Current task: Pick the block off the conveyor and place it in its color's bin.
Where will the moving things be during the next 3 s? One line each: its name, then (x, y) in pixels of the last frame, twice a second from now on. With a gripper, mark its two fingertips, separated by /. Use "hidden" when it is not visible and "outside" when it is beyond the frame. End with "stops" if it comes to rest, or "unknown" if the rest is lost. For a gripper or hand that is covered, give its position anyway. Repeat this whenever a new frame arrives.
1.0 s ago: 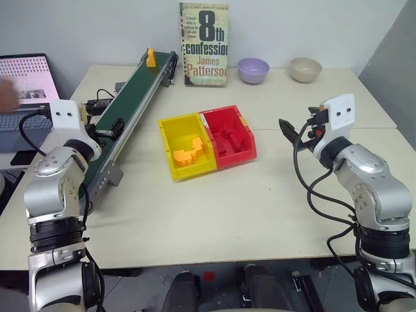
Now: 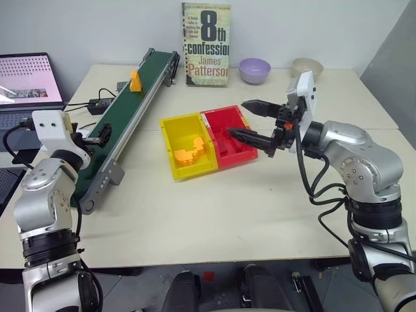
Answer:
orange-yellow block: (135, 82) (124, 98) (112, 114) (98, 133) (85, 146) (130, 147) (174, 147)
left gripper: (75, 123)/(109, 124) (80, 125)/(112, 126) (86, 129)/(117, 129) (87, 134)/(116, 134) (79, 142)/(98, 139) (131, 131)/(147, 135) (183, 120)/(196, 131)
right gripper: (228, 131)/(241, 104) (222, 139)/(235, 110) (219, 146)/(230, 115) (216, 157)/(225, 123) (219, 155)/(228, 122) (230, 160)/(245, 129) (241, 165)/(262, 136)

